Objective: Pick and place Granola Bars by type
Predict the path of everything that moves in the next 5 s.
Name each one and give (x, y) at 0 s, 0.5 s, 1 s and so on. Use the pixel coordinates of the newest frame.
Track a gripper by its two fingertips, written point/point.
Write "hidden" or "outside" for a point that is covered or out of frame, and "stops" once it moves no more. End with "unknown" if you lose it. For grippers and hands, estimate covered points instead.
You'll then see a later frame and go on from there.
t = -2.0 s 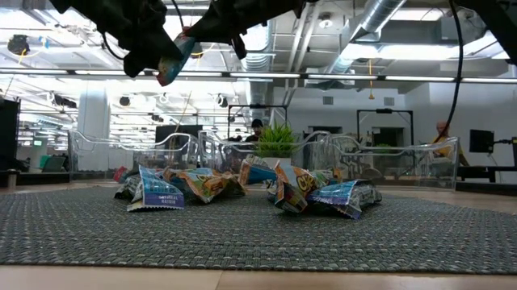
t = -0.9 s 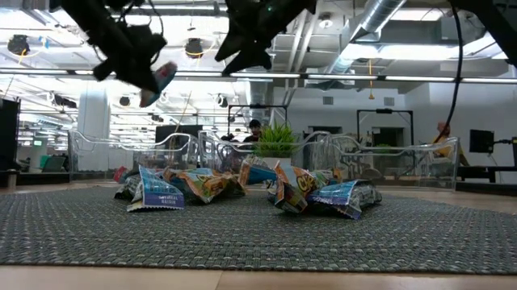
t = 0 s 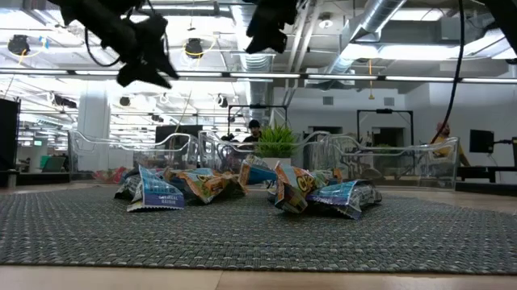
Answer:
blue snack bar: (283, 176) (283, 176) (283, 176) (281, 176) (267, 139) (260, 91) (271, 145) (271, 177) stops
blue and orange snack bar: (187, 180) (187, 180) (187, 180) (187, 180) (187, 180) (187, 180) (187, 180) (187, 180) (187, 180) (187, 180) (204, 177)
robot's left gripper: (172, 86)/(178, 77) (184, 66)/(185, 54) (190, 58)/(195, 43) (189, 58)/(195, 41) (188, 59)/(195, 44) (184, 67)/(192, 53) (184, 67)/(191, 53) (193, 60)/(199, 48) (190, 109)/(199, 98) (187, 159)/(199, 152) (191, 188)/(202, 183)
robot's right gripper: (250, 38)/(249, 52) (329, 83)/(323, 93) (333, 155)/(323, 157) (330, 183)/(320, 183) (320, 164)/(318, 165) (274, 92)/(274, 92) (284, 102)/(287, 104) (285, 82)/(284, 91) (315, 86)/(307, 94) (321, 92)/(314, 99) (320, 92)/(314, 98)

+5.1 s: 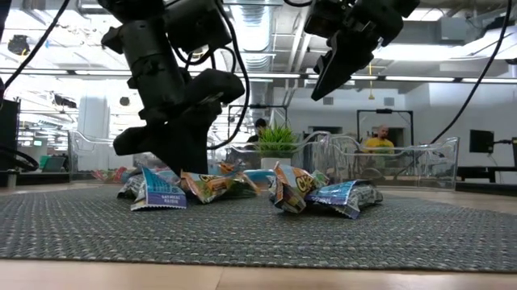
blue snack bar: (271, 177) (271, 177) (271, 177) (276, 177) (277, 177) (279, 177) (279, 177) (280, 177) (284, 178) stops
blue and orange snack bar: (208, 176) (216, 155) (225, 102) (234, 176) (234, 176) (234, 176) (234, 176) (235, 176) (238, 176) stops
orange and green Chewy bar: (218, 186) (221, 186) (221, 186) (221, 186) (221, 186) (221, 186) (218, 186) (228, 176) (251, 146) (263, 121) (264, 138)
robot's left gripper: (195, 185)/(203, 181) (211, 152)/(211, 152) (228, 99)/(228, 99) (227, 110)/(235, 102) (222, 86)/(233, 73) (201, 156)/(217, 145) (200, 188)/(217, 180) (207, 189)/(213, 186) (247, 141)/(249, 141) (260, 113)/(262, 112) (251, 115)/(259, 113)
robot's right gripper: (320, 92)/(314, 98) (320, 92)/(314, 98) (315, 89)/(310, 95) (312, 89)/(308, 95) (312, 90)/(308, 96) (315, 92)/(310, 98) (315, 92)/(310, 98) (314, 91)/(310, 97) (304, 70)/(301, 77) (307, 82)/(310, 84) (308, 82)/(311, 85)

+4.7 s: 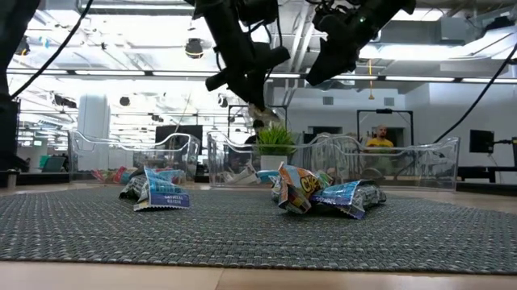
orange and green Chewy bar: (263, 114) (264, 153) (264, 168) stops
orange and green Chewy bar: (303, 187) (303, 187) (303, 187) (303, 187) (303, 187) (303, 187) (303, 187) (297, 187) (279, 179) (274, 149) (275, 146)
robot's left gripper: (259, 111)/(260, 110) (250, 115)/(260, 113) (252, 74)/(257, 70) (221, 73)/(223, 67) (207, 72)/(208, 65) (205, 71)/(208, 63) (205, 71)/(208, 63) (205, 71)/(208, 63) (204, 72)/(207, 64) (204, 72)/(207, 64) (208, 74)/(211, 67)
robot's right gripper: (307, 82)/(310, 84) (308, 82)/(310, 85) (351, 64)/(347, 72) (400, 89)/(385, 101) (359, 141)/(347, 150) (332, 167)/(323, 175) (337, 160)/(327, 171) (323, 183)/(315, 191) (326, 173)/(325, 173) (301, 105)/(301, 105) (303, 112)/(303, 112)

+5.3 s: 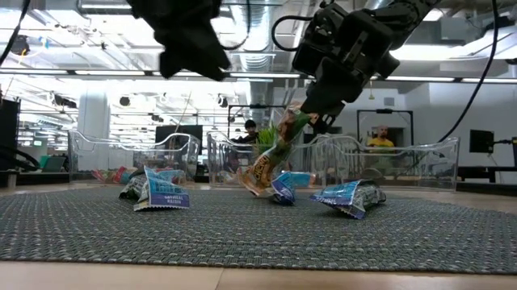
orange and green Chewy bar: (277, 150) (274, 145) (271, 136) (268, 126) (266, 117) (267, 115) (259, 123) (255, 141) (252, 161) (250, 172) (250, 172)
robot's left gripper: (223, 79)/(227, 69) (259, 112)/(266, 100) (267, 108)/(274, 98) (274, 100)/(275, 98) (269, 105)/(272, 103) (270, 94)/(272, 93) (255, 100)/(258, 98) (254, 95)/(262, 89) (207, 73)/(212, 63) (129, 93)/(130, 83) (125, 91)/(122, 82)
robot's right gripper: (304, 111)/(304, 111) (297, 104)/(297, 104) (279, 77)/(279, 77) (273, 71)/(273, 71) (285, 90)/(283, 96) (301, 79)/(300, 87) (311, 64)/(311, 70) (331, 52)/(328, 61) (359, 85)/(364, 97) (374, 138)/(390, 150) (335, 135)/(361, 152)

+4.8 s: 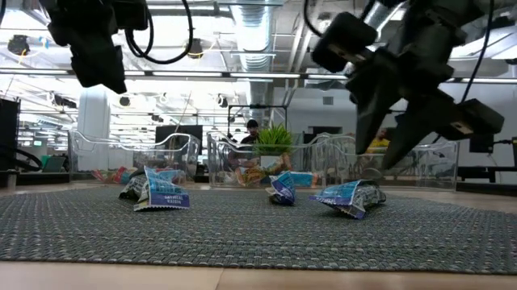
blue and purple oatmeal raisin bar: (351, 197) (351, 197) (351, 197) (351, 197) (351, 197) (351, 197) (349, 198) (336, 188) (323, 139) (341, 92) (370, 100)
robot's left gripper: (124, 91)/(121, 81) (126, 91)/(122, 82) (126, 91)/(122, 82) (127, 91)/(123, 82) (128, 90)/(123, 83) (128, 90)/(122, 83) (127, 90)/(121, 83) (127, 91)/(121, 83) (127, 91)/(122, 83) (136, 89)/(134, 81) (150, 88)/(150, 80)
robot's right gripper: (363, 153)/(383, 165) (306, 113)/(339, 138) (219, 42)/(238, 76) (285, 109)/(320, 128) (335, 117)/(372, 128) (336, 174)/(373, 182) (347, 187)/(379, 192) (346, 203)/(368, 207) (309, 137)/(312, 138) (325, 87)/(326, 87) (370, 101)/(371, 101)

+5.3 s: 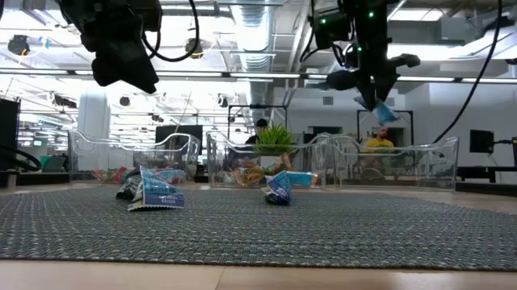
blue and purple oatmeal raisin bar: (377, 110) (360, 180) stops
blue and purple oatmeal raisin bar: (277, 188) (277, 188) (277, 188) (279, 188) (286, 187) (284, 184) (321, 106) (355, 114) (362, 142) (354, 175) (354, 175)
robot's left gripper: (154, 90)/(155, 83) (161, 85)/(163, 77) (161, 86)/(163, 78) (154, 89)/(154, 81) (147, 89)/(144, 81) (147, 89)/(144, 81) (159, 80)/(156, 71) (187, 67)/(188, 61) (187, 67)/(189, 60) (136, 80)/(125, 73) (125, 143)/(101, 141)
robot's right gripper: (371, 110)/(378, 107) (345, 114)/(363, 113) (302, 108)/(325, 116) (258, 154)/(290, 160) (265, 188)/(294, 190) (278, 188)/(281, 188) (311, 112)/(312, 112) (355, 109)/(356, 108) (359, 124)/(367, 120) (310, 122)/(326, 121) (278, 78)/(294, 91)

